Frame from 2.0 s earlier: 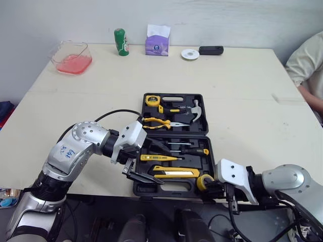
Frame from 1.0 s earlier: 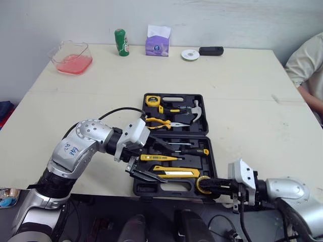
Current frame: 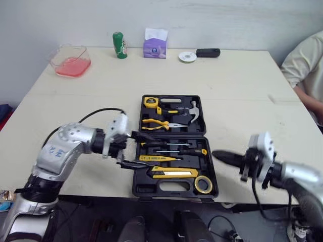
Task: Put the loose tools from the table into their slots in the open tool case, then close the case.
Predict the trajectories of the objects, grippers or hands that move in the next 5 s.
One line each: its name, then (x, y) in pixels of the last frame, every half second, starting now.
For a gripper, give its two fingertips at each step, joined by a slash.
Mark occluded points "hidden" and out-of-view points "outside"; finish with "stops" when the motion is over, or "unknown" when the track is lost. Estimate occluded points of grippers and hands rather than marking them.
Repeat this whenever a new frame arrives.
yellow tape roll: (202, 185) (202, 185) (202, 185) (202, 185) (202, 185) (202, 185) (202, 185) (206, 180) (201, 168) (191, 166) hidden
black plastic tool case: (175, 147) (175, 146) (175, 146) (173, 146) (173, 146) (173, 146) (173, 146) (176, 141) (177, 122) (170, 129) (166, 145)
left gripper: (155, 140)/(153, 166) (150, 137)/(149, 153) (145, 133)/(144, 141) (135, 129)/(137, 134) (139, 120)/(140, 124) (147, 117)/(146, 120) (148, 118)/(148, 122) (149, 117)/(149, 120) (147, 103)/(146, 107) (136, 107)/(142, 116) (114, 123)/(123, 137)
right gripper: (212, 152)/(212, 154) (210, 145)/(211, 147) (208, 138)/(209, 140) (217, 133)/(215, 136) (207, 121)/(207, 124) (196, 117)/(197, 120) (202, 120)/(202, 123) (203, 117)/(203, 121) (207, 107)/(207, 112) (211, 111)/(206, 122) (216, 146)/(210, 163)

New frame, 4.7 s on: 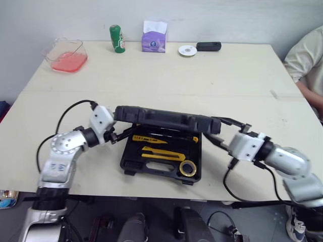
black plastic tool case: (166, 141) (167, 147) (170, 148) (174, 146) (183, 146) (189, 148) (187, 148) (186, 149) (185, 149) stops
left gripper: (130, 115)/(140, 127) (104, 129)/(112, 145) (108, 129)/(112, 142) (131, 119)/(132, 126) (143, 121)/(143, 124) (153, 113)/(152, 115) (219, 141)/(217, 143) (215, 148)/(214, 150) (215, 151)/(212, 153) (214, 153)/(212, 155) (214, 157)/(212, 159)
right gripper: (211, 117)/(203, 133) (218, 166)/(215, 182) (216, 183)/(215, 196) (207, 179)/(207, 186) (213, 169)/(215, 172) (227, 176)/(227, 179) (225, 170)/(224, 173) (222, 165)/(222, 168) (219, 165)/(219, 168) (219, 171)/(219, 174) (216, 171)/(216, 174)

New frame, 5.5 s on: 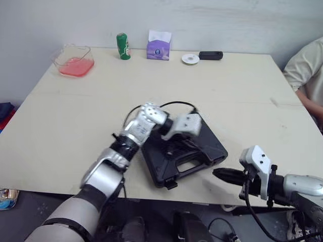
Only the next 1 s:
left gripper: (213, 161)/(211, 163) (194, 163)/(192, 165) (175, 165)/(173, 167)
right gripper: (213, 170)/(212, 173) (194, 176)/(194, 179) (175, 182)/(175, 185)

